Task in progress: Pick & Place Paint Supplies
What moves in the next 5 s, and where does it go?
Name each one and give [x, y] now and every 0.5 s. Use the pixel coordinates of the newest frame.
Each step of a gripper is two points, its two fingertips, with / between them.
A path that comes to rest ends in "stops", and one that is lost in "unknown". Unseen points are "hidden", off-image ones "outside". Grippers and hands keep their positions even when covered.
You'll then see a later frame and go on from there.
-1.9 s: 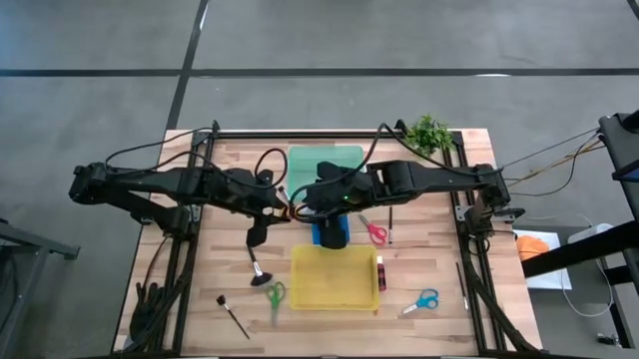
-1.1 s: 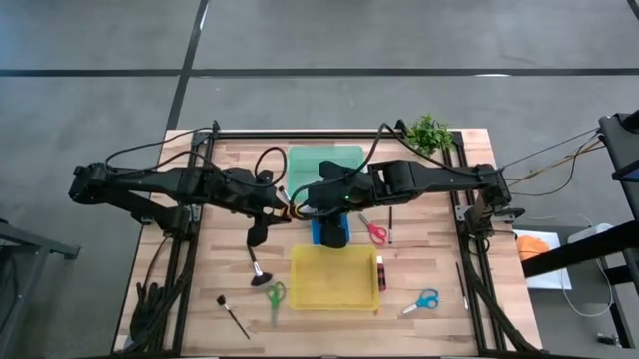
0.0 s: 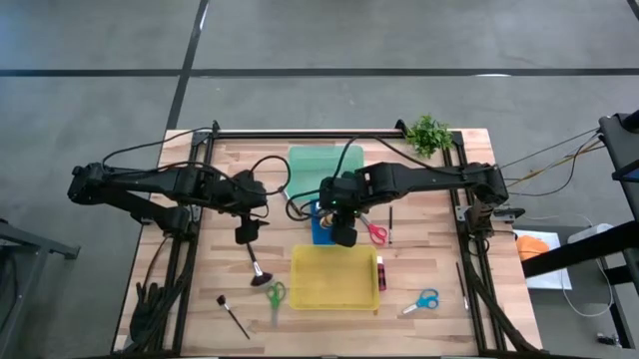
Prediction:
robot's left gripper: [266, 201]/[268, 223] [266, 200]/[268, 222] [266, 198]/[269, 220] [266, 196]/[270, 218] [267, 196]/[270, 218] [267, 196]/[270, 218] [267, 196]/[270, 218] [259, 203]/[259, 226] [255, 257]/[245, 270] [266, 268]/[255, 277] [267, 272]/[259, 279]
robot's right gripper: [334, 221]/[335, 214] [336, 223]/[339, 217] [338, 222]/[342, 217] [336, 227]/[340, 222] [330, 229]/[333, 223] [331, 231]/[336, 220] [329, 222]/[336, 211] [347, 204]/[355, 193] [366, 209]/[376, 200] stops

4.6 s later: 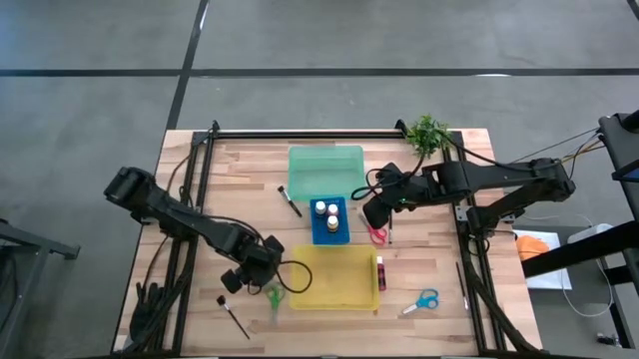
black fan brush: [258, 268] [258, 268] [259, 265] [267, 245] [291, 194] [311, 179] [330, 164] [340, 174] stops
robot's left gripper: [267, 269]/[256, 278] [265, 273]/[258, 279] [260, 278]/[260, 278] [274, 249]/[274, 249] [302, 190]/[302, 190] [333, 162]/[333, 162] [333, 159]/[333, 164] [305, 155]/[304, 165] [276, 178]/[275, 185] [278, 186]/[276, 193] [281, 189]/[279, 196]

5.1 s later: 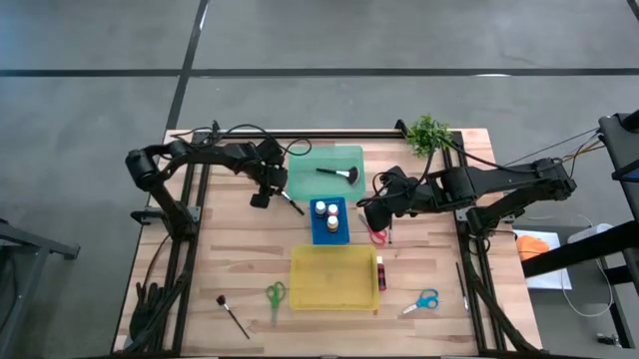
thick-handled black brush with silver ferrule: [291, 201] [287, 204] [290, 192] [323, 164] [327, 168] [329, 173] [330, 175] stops
robot's left gripper: [281, 190]/[279, 196] [273, 200]/[272, 200] [268, 198]/[268, 199] [306, 165]/[306, 165] [318, 167]/[318, 167] [320, 164]/[320, 165] [320, 158]/[320, 166] [287, 183]/[283, 193] [242, 252]/[237, 261] [223, 291]/[216, 302] [224, 295]/[218, 306]

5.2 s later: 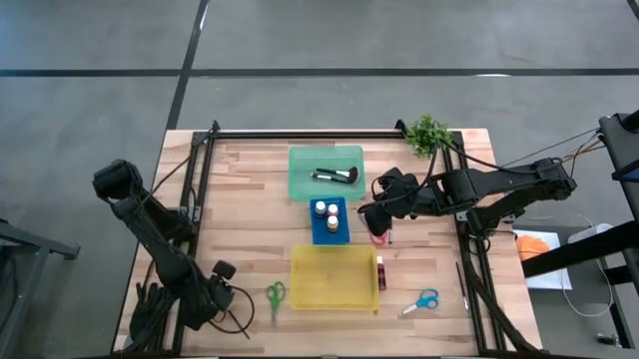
thin-handled black brush with wide bristles: [232, 315] [236, 310] [239, 308] [239, 294] [260, 230] [311, 170] [330, 174] [332, 180] [332, 188] stops
robot's left gripper: [225, 298]/[218, 308] [225, 295]/[220, 304] [224, 302]/[224, 303] [222, 295]/[222, 295] [261, 235]/[261, 235] [296, 163]/[296, 163] [317, 168]/[317, 168] [318, 166]/[317, 169] [309, 171]/[307, 180] [261, 234]/[256, 242] [259, 271]/[253, 279]

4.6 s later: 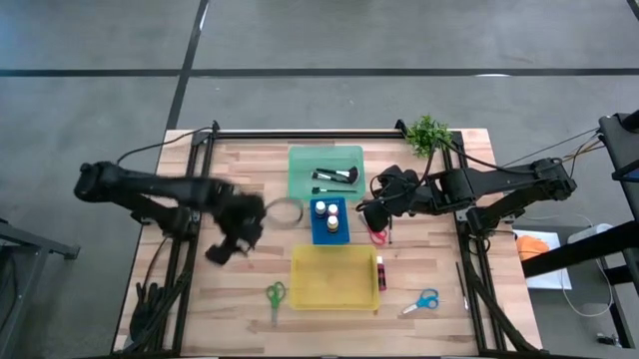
green scissors: [276, 300] [276, 300] [276, 300] [275, 300] [275, 300] [274, 300] [272, 299] [261, 295] [255, 288] stops
robot's left gripper: [253, 250]/[246, 258] [264, 272]/[257, 280] [277, 281]/[273, 286] [285, 282]/[282, 287] [284, 283]/[280, 287] [279, 282]/[275, 286] [273, 283]/[273, 284] [260, 280]/[260, 280] [251, 272]/[251, 272] [256, 267]/[255, 268] [256, 266]/[256, 268]

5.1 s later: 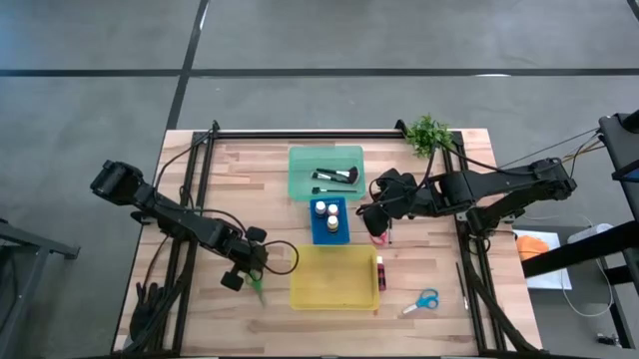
slim black fine-tipped brush: [390, 224] [390, 224] [390, 224] [390, 224] [390, 224] [390, 224] [388, 224] [384, 202] [364, 170] [339, 167] [328, 172]
robot's left gripper: [257, 266]/[256, 268] [266, 260]/[264, 263] [269, 240]/[267, 249] [271, 219]/[272, 228] [273, 210]/[275, 218] [273, 209]/[275, 218] [273, 210]/[275, 218] [273, 210]/[275, 218] stops
robot's right gripper: [362, 207]/[371, 198] [362, 205]/[371, 196] [396, 208]/[409, 203] [394, 235]/[407, 233] [393, 242]/[405, 240] [386, 247]/[398, 244] [394, 242]/[395, 242] [392, 222]/[392, 222] [371, 180]/[371, 180] [354, 176]/[354, 175] [346, 173]/[347, 171]

